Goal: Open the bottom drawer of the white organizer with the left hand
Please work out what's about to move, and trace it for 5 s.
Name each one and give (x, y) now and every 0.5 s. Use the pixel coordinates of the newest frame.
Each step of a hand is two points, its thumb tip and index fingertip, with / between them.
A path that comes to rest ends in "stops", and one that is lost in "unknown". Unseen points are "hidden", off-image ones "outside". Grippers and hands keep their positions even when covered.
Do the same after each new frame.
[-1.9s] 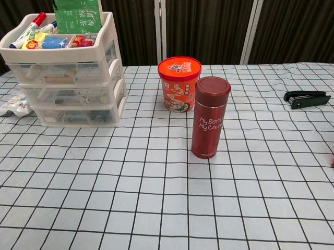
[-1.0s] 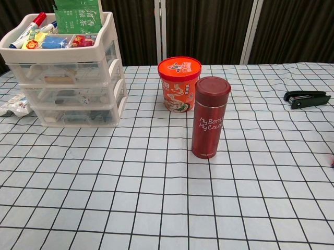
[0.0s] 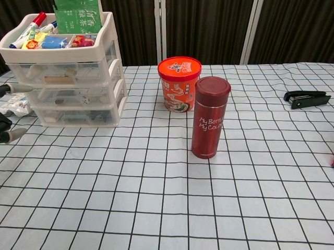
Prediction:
five-fingered robot hand: (26, 130)/(33, 89) (51, 133)/(58, 104) (66, 138)/(72, 117) (74, 135)/(78, 120) (77, 134)/(79, 122) (81, 135)/(83, 124) (85, 133)/(86, 122) (88, 131)/(90, 120) (89, 133)/(91, 122) (89, 135)/(96, 124) (85, 139)/(91, 125)

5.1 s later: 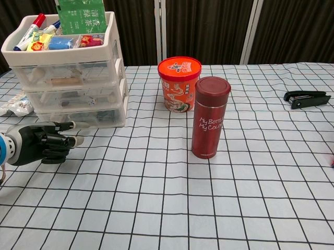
small green block: (76, 120) (76, 120) hidden hidden hidden hidden (82, 124) stops
five-fingered robot hand: (83, 140)/(89, 126) (85, 137)/(88, 126) (89, 135)/(93, 124) (94, 136)/(97, 126) (96, 136)/(101, 126) (98, 139)/(103, 128) (96, 144)/(107, 131) (85, 147)/(97, 128) (50, 138)/(67, 110) (41, 141)/(56, 121) (41, 138)/(55, 120)

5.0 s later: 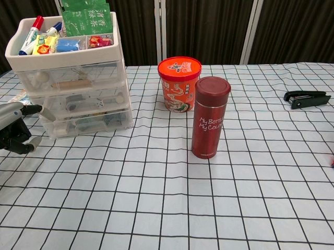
clear plastic drawer: (87, 119) (87, 119) (87, 119) (88, 127) (87, 135) (86, 139) (85, 145) (83, 151) stops
small green block: (82, 124) (82, 124) (82, 124) (83, 131) (83, 139) (81, 142) (79, 148) (80, 154) stops
five-fingered robot hand: (41, 138)/(55, 120) (45, 137)/(59, 121) (47, 137)/(59, 121) (48, 141)/(57, 134) (47, 142)/(54, 137) (44, 149)/(53, 145) (41, 155)/(50, 151) (40, 165)/(50, 159) (36, 160)/(53, 145) (33, 154)/(55, 115) (43, 142)/(63, 116)

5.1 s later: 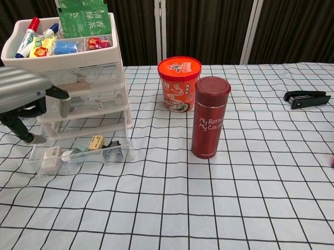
small green block: (79, 155) (79, 155) (79, 155) (79, 155) (79, 155) (79, 155) (80, 154) (80, 155) (79, 155) (77, 153) (74, 142)
five-fingered robot hand: (46, 140)/(64, 117) (61, 146)/(78, 131) (63, 146)/(77, 134) (67, 153)/(81, 142) (68, 154)/(83, 145) (69, 156)/(87, 145) (72, 156)/(88, 145) (72, 157)/(87, 149) (71, 158)/(86, 149) (68, 155)/(83, 145) (64, 146)/(80, 135)

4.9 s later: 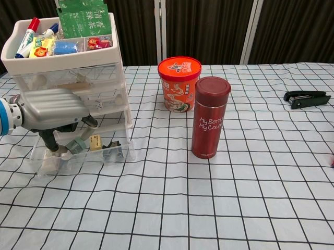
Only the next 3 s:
small green block: (76, 146) (64, 128) (3, 123) hidden (23, 130) stops
five-fingered robot hand: (67, 149)/(82, 139) (54, 132)/(70, 119) (0, 128)/(6, 114) outside (0, 133)/(7, 103) outside outside

